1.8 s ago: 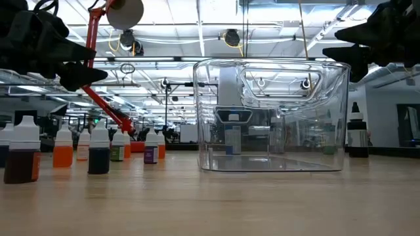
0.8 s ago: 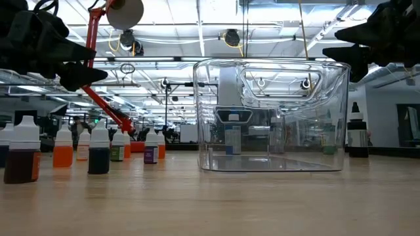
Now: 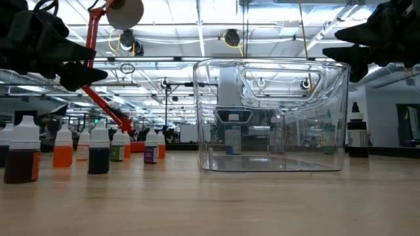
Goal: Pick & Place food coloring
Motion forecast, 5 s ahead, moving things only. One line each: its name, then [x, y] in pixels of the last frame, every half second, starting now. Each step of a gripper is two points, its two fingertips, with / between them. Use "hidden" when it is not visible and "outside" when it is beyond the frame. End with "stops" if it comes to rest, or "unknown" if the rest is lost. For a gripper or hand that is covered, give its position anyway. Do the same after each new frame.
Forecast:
robot's right gripper: [334, 44]/[325, 58] [334, 44]/[325, 58] [334, 44]/[325, 58] [334, 40]/[325, 56] [334, 6]/[327, 22] [343, 62]/[345, 59] [361, 79]/[367, 76] [361, 119]/[369, 118] [355, 127]/[363, 126] [351, 126]/[358, 126] [356, 127]/[360, 127]

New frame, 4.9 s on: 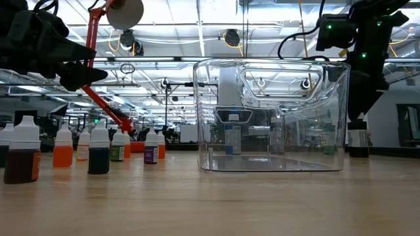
black food coloring bottle: [358, 132] [347, 129] [296, 115] [245, 101] [215, 102] [216, 126] stops
robot's right gripper: [355, 127]/[360, 127] [344, 124]/[347, 123] [279, 40]/[281, 45] [217, 47]/[217, 51] [210, 104]/[210, 105] [213, 120]/[213, 120] [224, 75]/[228, 80] [303, 81]/[310, 78] [324, 105]/[334, 103] [327, 122]/[338, 120] [326, 127]/[337, 125]

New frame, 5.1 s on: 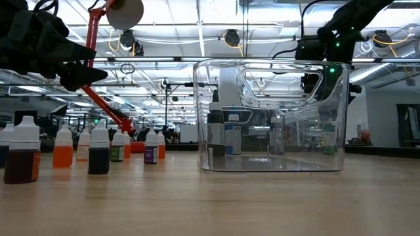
green food coloring bottle: [329, 134] [329, 134] [329, 134] [328, 133] [304, 97] [267, 65] [250, 75] [245, 101] [240, 126] stops
robot's right gripper: [325, 127]/[336, 125] [323, 132]/[334, 130] [327, 132]/[338, 130] [327, 131]/[332, 130] [307, 98]/[310, 98] [262, 42]/[264, 44] [245, 85]/[246, 87] [238, 112]/[238, 113] [236, 113]/[237, 115] [232, 90]/[235, 95] [270, 81]/[276, 79]

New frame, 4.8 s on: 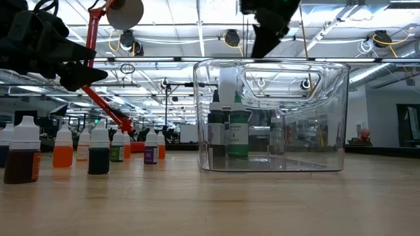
purple food coloring bottle: [277, 132] [277, 132] [277, 132] [277, 132] [277, 132] [277, 132] [272, 120] [251, 58] [234, 20] [228, 76] [221, 114]
robot's right gripper: [255, 68]/[259, 67] [274, 99]/[282, 100] [279, 119]/[286, 120] [275, 123]/[283, 124] [273, 127]/[280, 127] [274, 127]/[280, 127] [274, 130]/[277, 130] [258, 40]/[259, 44] outside/[231, 4] [221, 77]/[220, 79] [212, 101]/[211, 103]

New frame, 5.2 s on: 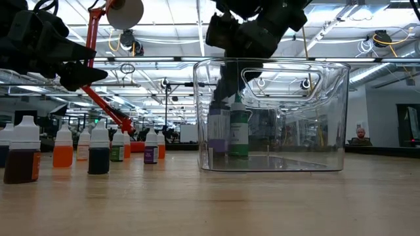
blue food coloring bottle: [233, 132] [233, 132] [233, 132] [233, 132] [233, 132] [233, 132] [236, 126] [262, 87] [269, 99] [266, 126] [266, 127]
robot's right gripper: [213, 107]/[213, 109] [210, 105]/[209, 111] [218, 38]/[218, 49] [247, 85]/[251, 87] [234, 121]/[237, 122] [230, 127]/[232, 128] [235, 114]/[235, 113] [262, 51]/[261, 54] [262, 107]/[261, 107] [261, 117]/[260, 117] [248, 99]/[249, 101]

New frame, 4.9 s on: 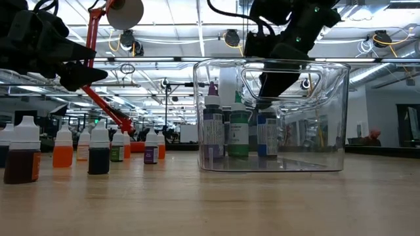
purple food coloring bottle: [213, 122] [213, 122] [213, 122] [213, 122] [223, 111] [253, 105] [273, 120] [275, 123] stops
robot's right gripper: [257, 112]/[256, 113] [227, 75]/[225, 81] [212, 109]/[209, 111] [209, 111]/[208, 113] [212, 104]/[210, 105] [259, 91]/[257, 92] [272, 112]/[270, 112] [271, 113]/[270, 114] [273, 114]/[273, 117] [294, 66]/[296, 73] [309, 75]/[308, 84]

